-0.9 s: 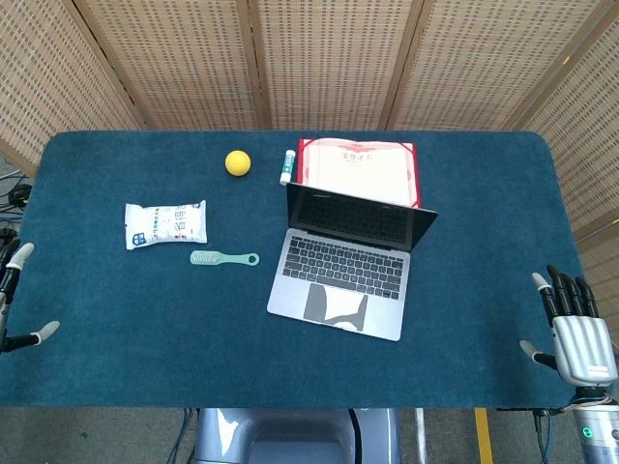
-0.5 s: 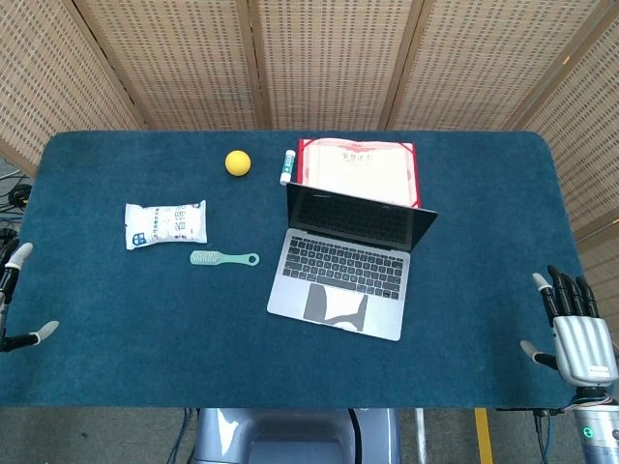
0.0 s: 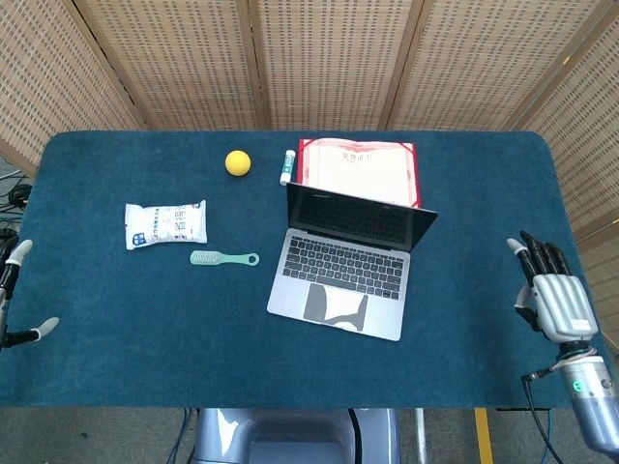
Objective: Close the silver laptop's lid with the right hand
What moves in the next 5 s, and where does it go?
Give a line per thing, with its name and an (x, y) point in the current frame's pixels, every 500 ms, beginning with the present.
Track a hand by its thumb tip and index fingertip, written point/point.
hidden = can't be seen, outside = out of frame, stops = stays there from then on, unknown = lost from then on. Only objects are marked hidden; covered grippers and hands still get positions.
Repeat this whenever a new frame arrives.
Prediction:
silver laptop: (348, 259) (348, 259) (348, 259) (346, 259) (340, 276) (340, 281) stops
right robot hand: (527, 286)/(510, 241) (485, 239)/(465, 200) (440, 218)/(422, 188) (426, 219)/(405, 203) (417, 242)/(395, 233) (394, 288)/(373, 276) (380, 323)/(360, 311) (381, 327)/(363, 317) (387, 328)/(369, 317) (410, 294)/(392, 269) (488, 320)/(497, 253)

